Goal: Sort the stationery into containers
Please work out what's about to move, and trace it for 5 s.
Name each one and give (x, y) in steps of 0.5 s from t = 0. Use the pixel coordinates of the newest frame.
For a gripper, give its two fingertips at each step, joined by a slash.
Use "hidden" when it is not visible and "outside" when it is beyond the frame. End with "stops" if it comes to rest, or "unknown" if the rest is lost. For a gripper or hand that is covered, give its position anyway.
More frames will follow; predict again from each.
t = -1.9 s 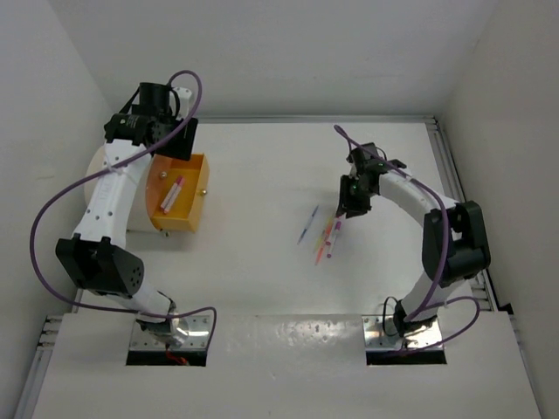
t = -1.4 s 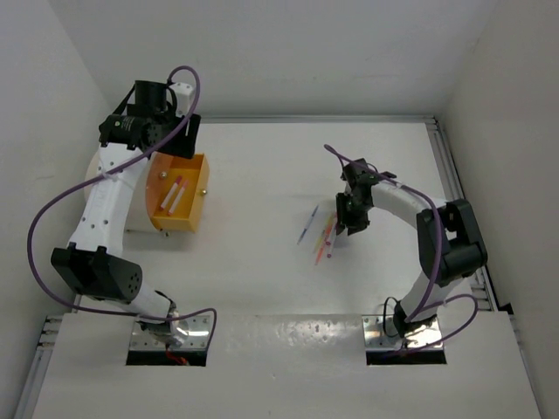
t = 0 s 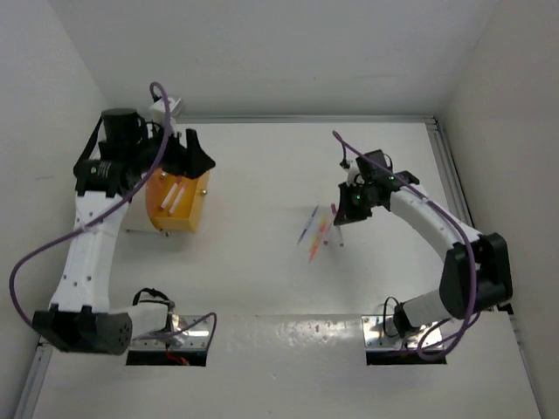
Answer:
white marker with purple cap: (337, 225) (264, 189) (247, 189) (216, 184) (184, 179) (164, 175) (176, 195) stops
white marker with pink cap: (331, 227) (331, 227) (331, 227) (331, 227) (331, 227) (331, 227) (331, 227) (331, 227) (331, 227) (331, 222) (328, 201)
robot's left gripper: (196, 155)/(216, 162) (241, 172)/(249, 178) (252, 169)/(253, 170) (238, 151)/(239, 152) (174, 143)/(178, 144) (170, 160)/(174, 161) (176, 155)/(193, 160) (175, 138)/(193, 144) (175, 142)/(193, 148) (172, 141)/(191, 148) (191, 143)/(213, 152)
robot's right gripper: (336, 223)/(337, 223) (261, 184)/(261, 184) (245, 186)/(245, 186) (269, 163)/(283, 156) (314, 177)/(333, 174) (331, 193)/(347, 196) (336, 204)/(350, 207) (339, 217)/(351, 220) (336, 215)/(345, 216) (336, 218)/(339, 218) (332, 195)/(332, 195)

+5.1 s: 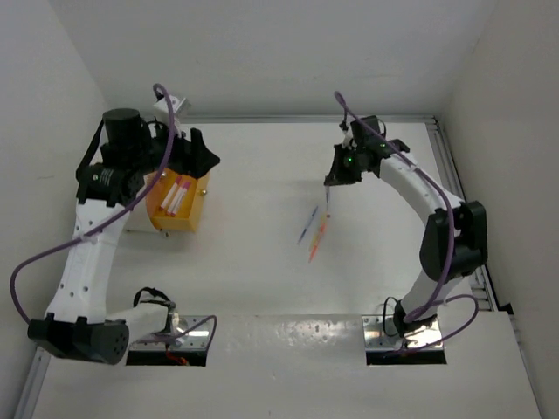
white marker with purple cap: (177, 198) (177, 198) (177, 198) (177, 198) (177, 198) (176, 197) (176, 197) (176, 197) (174, 197) (169, 197) (161, 196)
white marker with pink cap: (328, 196) (269, 158) (233, 144) (188, 169) (179, 193) (181, 198) (181, 198) (181, 198) (179, 199) (173, 199) (166, 199)
white marker with orange cap: (181, 199) (181, 199) (181, 199) (181, 199) (188, 198) (193, 198) (193, 198) (193, 198) (191, 198) hidden hidden
yellow drawer: (180, 193) (180, 193) (180, 193) (180, 193) (180, 193) (180, 193) (180, 193) (180, 193) (179, 193) (174, 193) (167, 193)
robot's left gripper: (200, 148)/(220, 158) (247, 165)/(259, 174) (246, 161)/(247, 162) (186, 161)/(190, 162) (167, 166)/(186, 170) (128, 123)/(153, 127) (88, 151)/(112, 151) (95, 169)/(116, 169) (95, 172)/(116, 173) stops
robot's right gripper: (327, 183)/(328, 183) (261, 148)/(262, 148) (245, 144)/(254, 146) (268, 153)/(276, 155) (262, 175)/(268, 177) (254, 179)/(259, 181) (242, 183)/(245, 184) (222, 187)/(222, 187) (207, 189)/(207, 190) (195, 189)/(195, 189) (183, 193)/(184, 193)

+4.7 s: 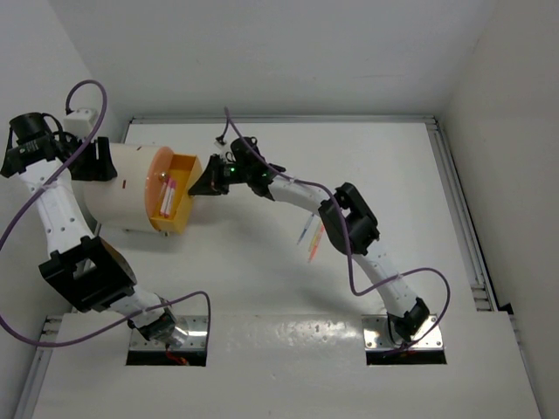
yellow drawer: (171, 194) (163, 193) (157, 192) (152, 192) stops
robot's left gripper: (97, 171)/(117, 173) (99, 172)/(119, 174) (102, 171)/(121, 174) (104, 171)/(123, 175) (113, 167)/(130, 171) (118, 168)/(135, 172) stops
robot's right gripper: (190, 193)/(190, 193) (179, 192)/(180, 193) (172, 190)/(173, 191) (165, 191)/(167, 191) (183, 188)/(187, 189) (167, 167)/(170, 169) (160, 178)/(166, 182) (162, 178)/(168, 181) (161, 175)/(166, 177) (160, 174)/(162, 175) (167, 175)/(169, 176)

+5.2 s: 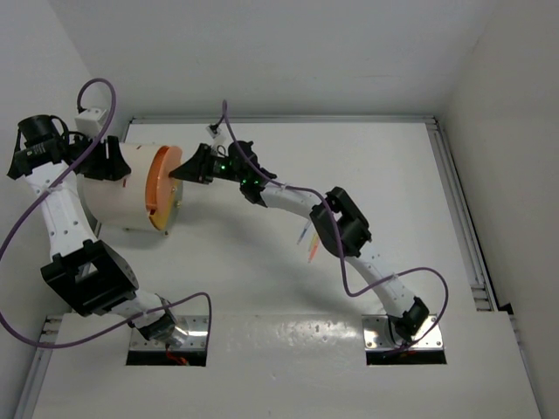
orange drawer: (152, 180) (161, 180) (171, 180) stops
thin orange highlighter: (318, 241) (318, 241) (318, 241) (318, 241) (318, 241) (318, 241) (318, 241) (318, 241) (304, 225) (274, 189) (243, 153)
blue pen: (307, 224) (307, 224) (307, 224) (307, 224) (307, 224) (307, 224) (307, 224) (307, 225) (301, 222) (287, 215) (274, 209)
thin yellow highlighter: (318, 230) (318, 230) (318, 230) (318, 230) (318, 230) (318, 230) (318, 230) (318, 230) (311, 227) (294, 220) (277, 213)
robot's left gripper: (115, 167)/(131, 170) (112, 166)/(128, 168) (111, 165)/(128, 168) (110, 165)/(128, 167) (100, 143)/(122, 146) (107, 118)/(132, 126) (125, 134)/(150, 142) (125, 138)/(149, 146) (123, 143)/(147, 150) (132, 144)/(155, 152) (223, 180)/(232, 189)
robot's right gripper: (172, 174)/(174, 174) (183, 174)/(185, 175) (193, 175)/(194, 176) (191, 174)/(199, 179) (203, 173)/(213, 179) (250, 169)/(260, 172) (324, 229)/(330, 230) (324, 233)/(336, 236) (321, 234)/(329, 235) (321, 232)/(322, 232) (249, 141)/(249, 141)

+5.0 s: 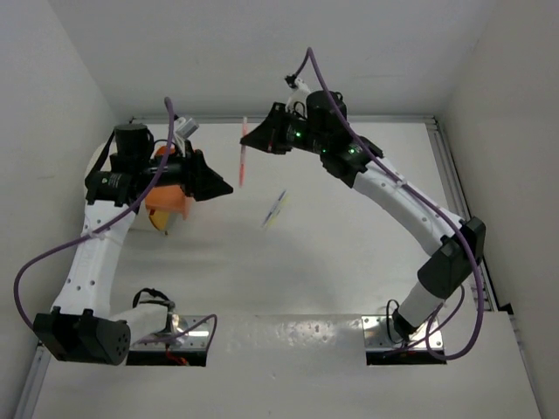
thin orange highlighter: (243, 153) (231, 155) (214, 150) (186, 142) (180, 163) (177, 177) stops
blue pen: (273, 209) (270, 207) (269, 206) (271, 206) (271, 206) (271, 206) (271, 205) (273, 206) (281, 208) (306, 213) (340, 218)
thin yellow highlighter: (277, 213) (275, 211) (275, 211) (277, 211) (274, 209) (273, 207) (273, 206) (275, 207) (283, 213) (307, 218) (341, 223)
robot's left gripper: (224, 179)/(233, 188) (230, 169)/(234, 172) (227, 168)/(229, 169) (176, 152)/(179, 153) (159, 178)/(165, 179) (150, 163)/(169, 166) (140, 134)/(162, 138) (142, 140)/(163, 144) (132, 144)/(154, 148) stops
robot's right gripper: (244, 139)/(245, 139) (225, 144)/(225, 144) (221, 143)/(221, 143) (249, 138)/(263, 145) (255, 154)/(269, 159) (264, 164)/(273, 167) (271, 205)/(283, 207) (265, 198)/(283, 198) (275, 201)/(282, 200) (293, 211)/(297, 210) (296, 217)/(296, 217)

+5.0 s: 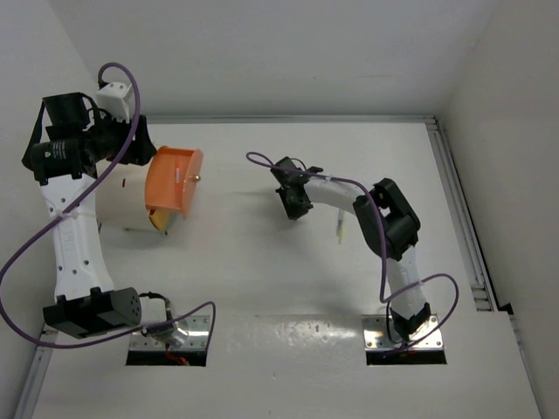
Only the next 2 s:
blue pen: (341, 218) (421, 231) hidden hidden hidden
thin yellow highlighter: (341, 223) (425, 235) hidden hidden hidden
robot's left gripper: (134, 145)/(155, 149) (134, 146)/(156, 151) (122, 123)/(146, 129) (131, 126)/(154, 133) (130, 129)/(159, 137)
robot's right gripper: (296, 217)/(296, 217) (356, 188)/(371, 190) (424, 248)/(445, 261) (422, 242)/(427, 243) (416, 216)/(432, 219)

